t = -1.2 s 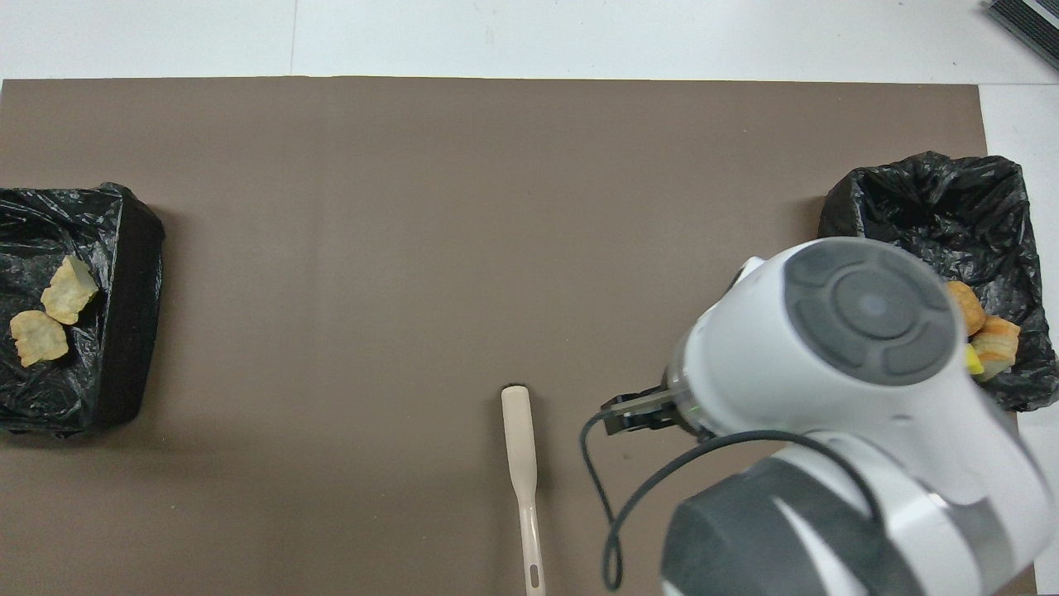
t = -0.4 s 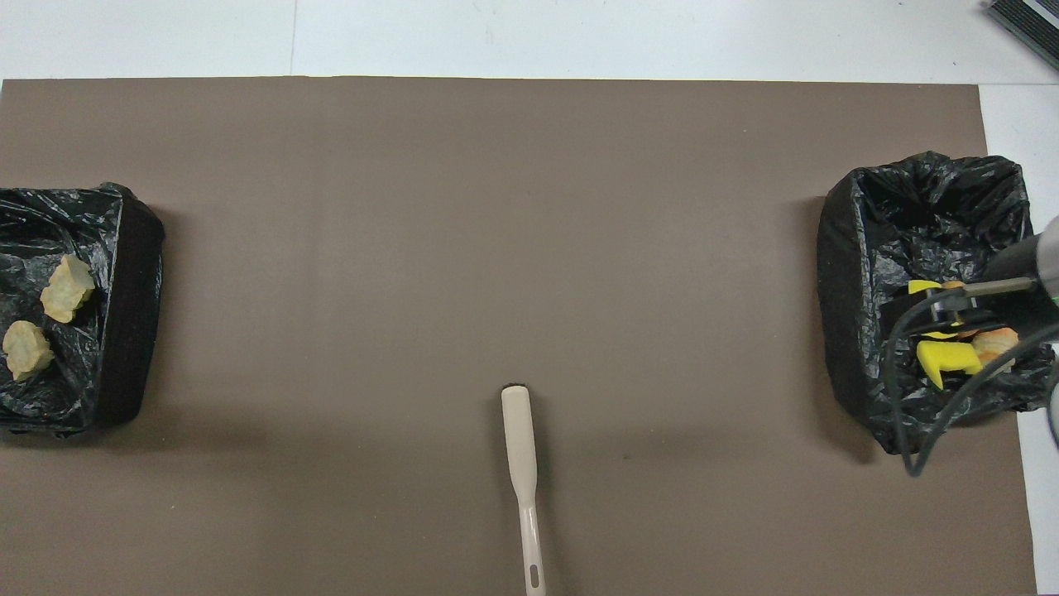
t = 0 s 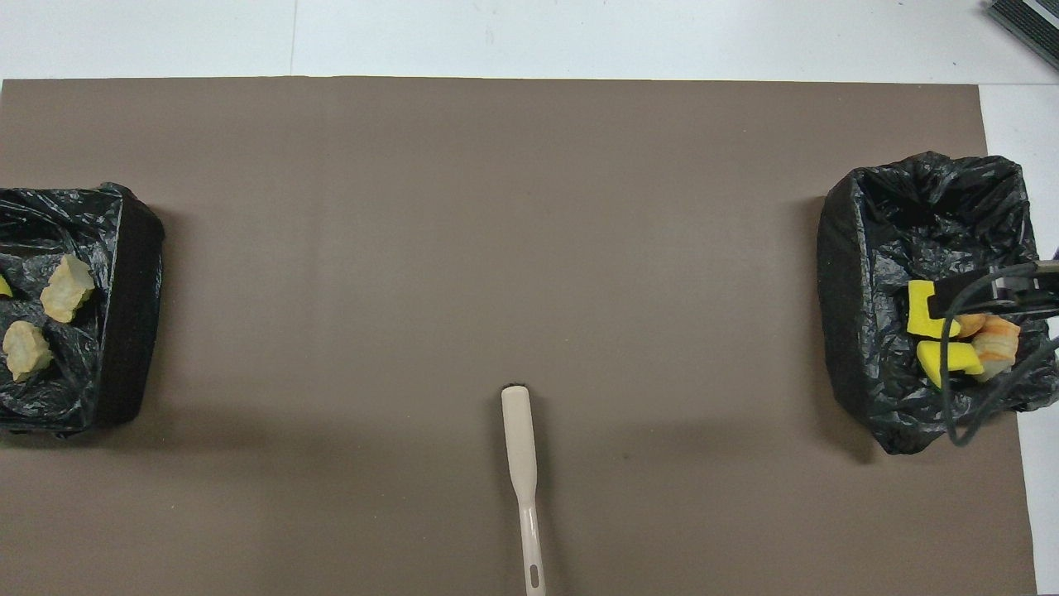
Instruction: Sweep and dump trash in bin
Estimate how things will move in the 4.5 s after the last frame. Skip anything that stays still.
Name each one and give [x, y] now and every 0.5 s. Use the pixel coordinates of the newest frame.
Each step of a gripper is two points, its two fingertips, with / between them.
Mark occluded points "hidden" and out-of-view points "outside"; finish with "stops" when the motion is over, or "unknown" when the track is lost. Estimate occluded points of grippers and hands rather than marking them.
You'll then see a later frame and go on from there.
beige dustpan: hidden [144, 291] [358, 260] [460, 235] [503, 230] [511, 232] stops
robot's left gripper: outside [65, 355]/[47, 334] [319, 333]/[298, 323] [446, 301]/[424, 297] [515, 286]/[495, 286] [525, 288]/[504, 289] [522, 275]/[478, 277] [418, 274]/[345, 268] [217, 279]/[124, 258] [57, 294]/outside

